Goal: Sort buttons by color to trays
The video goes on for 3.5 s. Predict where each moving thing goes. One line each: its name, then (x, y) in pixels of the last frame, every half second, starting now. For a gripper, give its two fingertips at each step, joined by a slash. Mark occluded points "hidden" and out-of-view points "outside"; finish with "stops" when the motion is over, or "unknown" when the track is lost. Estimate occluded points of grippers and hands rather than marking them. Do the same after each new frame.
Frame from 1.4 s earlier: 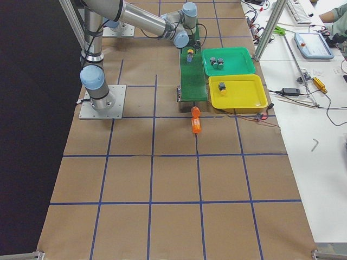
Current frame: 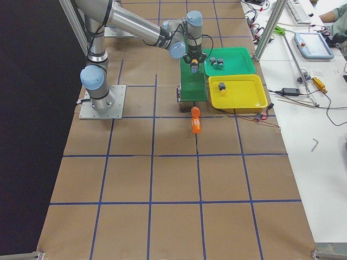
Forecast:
yellow-capped push button: (194, 66) (214, 73) (230, 80) (236, 90) stops
robot's right gripper: (192, 68)/(198, 67) (208, 69)/(215, 68) (229, 82)/(235, 80) (230, 83)/(242, 80) (216, 71)/(231, 73) (197, 55)/(207, 64) (190, 43)/(192, 53) (188, 35)/(188, 46)

